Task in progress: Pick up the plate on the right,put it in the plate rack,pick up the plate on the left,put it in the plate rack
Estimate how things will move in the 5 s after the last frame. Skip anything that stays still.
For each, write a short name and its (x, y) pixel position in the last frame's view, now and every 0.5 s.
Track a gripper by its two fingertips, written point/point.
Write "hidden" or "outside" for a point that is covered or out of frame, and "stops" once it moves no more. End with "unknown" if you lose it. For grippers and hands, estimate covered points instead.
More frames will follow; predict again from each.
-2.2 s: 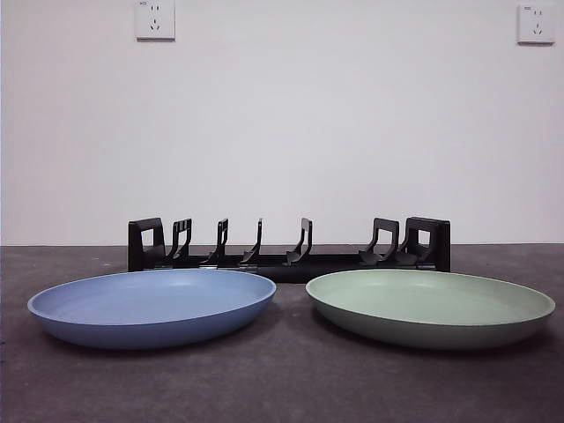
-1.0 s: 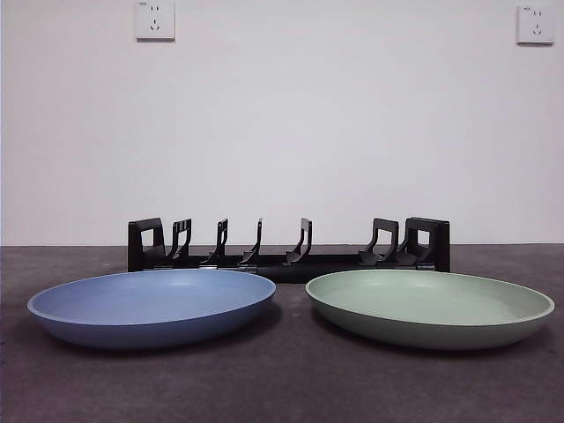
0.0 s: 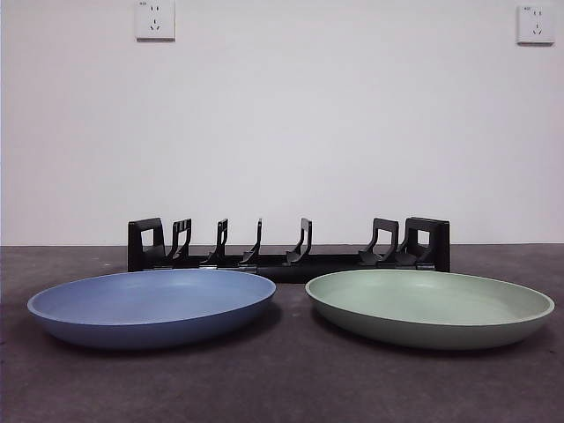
green plate: (430, 308) (430, 308) (430, 308) (430, 308) (425, 309) (408, 255) (380, 168) (346, 105) (329, 80) (325, 80) (308, 79)
left gripper: outside outside outside outside (134, 11)/(139, 0) (153, 38)/(146, 26) (192, 76)/(191, 47) (221, 100)/(252, 40) (225, 101)/(249, 53) (239, 87)/(246, 60) (241, 87)/(245, 62)
right gripper: outside (519, 91)/(562, 107) (487, 252)/(562, 269) (496, 294)/(552, 306) (505, 304)/(528, 306) (493, 248)/(504, 250) (470, 159)/(481, 164) (444, 101)/(454, 109) (429, 84)/(439, 94) (425, 79)/(435, 94) (400, 61)/(419, 109)

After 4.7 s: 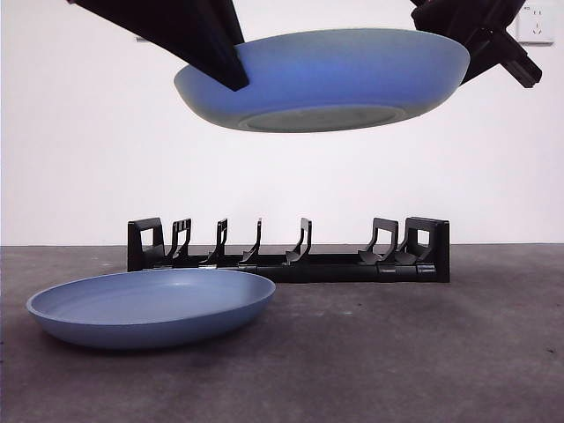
green plate: (322, 80) (299, 78) (258, 56) (221, 82) (211, 150) (204, 198) (210, 202) stops
left gripper: (242, 86)/(247, 62) (241, 86)/(244, 61) (254, 23)/(258, 16) (236, 37)/(233, 34) (227, 108)/(220, 104) (222, 162)/(217, 157) (221, 165)/(232, 158) (190, 117)/(222, 99) outside outside outside
right gripper: (421, 75)/(433, 93) (388, 53)/(411, 119) outside outside outside outside outside outside (298, 82)/(364, 137) (241, 262)/(307, 287) (231, 295)/(268, 305)

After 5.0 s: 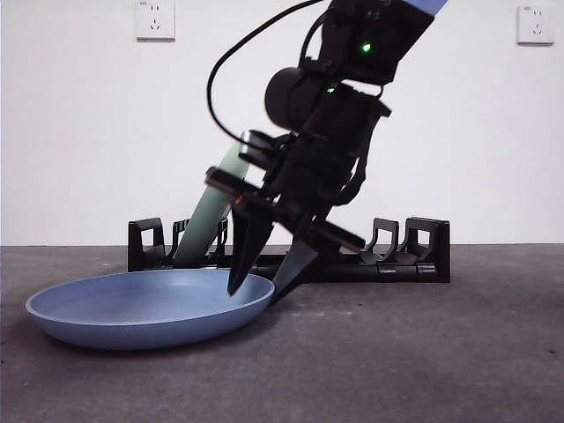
blue plate: (150, 308) (153, 304) (294, 112) (276, 43) (268, 31) (273, 30) (330, 42) (340, 56) (318, 99) (301, 150) (296, 181)
left gripper: outside outside outside (244, 29)/(251, 0) (257, 27)/(263, 0) (267, 17)/(271, 0) outside (370, 0)/(364, 0) (345, 45)/(338, 43) (329, 103)/(320, 98) (324, 136)/(316, 132)
right gripper: (230, 295)/(268, 306) (263, 281)/(275, 283) (383, 96)/(391, 105) (383, 47)/(375, 85) (375, 37)/(368, 79) (381, 35)/(373, 84) outside outside outside outside outside

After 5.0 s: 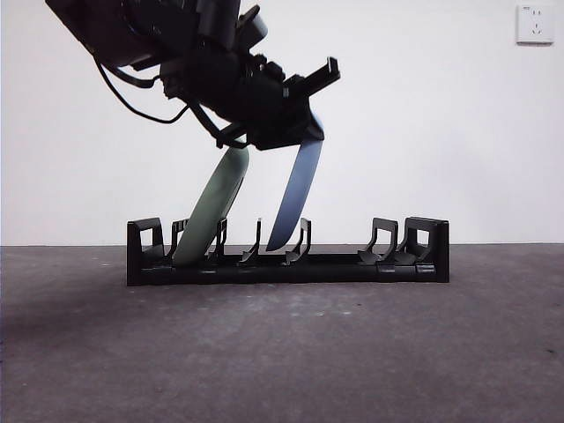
blue plate: (295, 182) (295, 196) (298, 205) stops
left gripper: (323, 137)/(316, 133) (326, 158)/(319, 153) (322, 173)/(338, 168) (292, 100)/(315, 91) outside outside outside outside outside outside outside

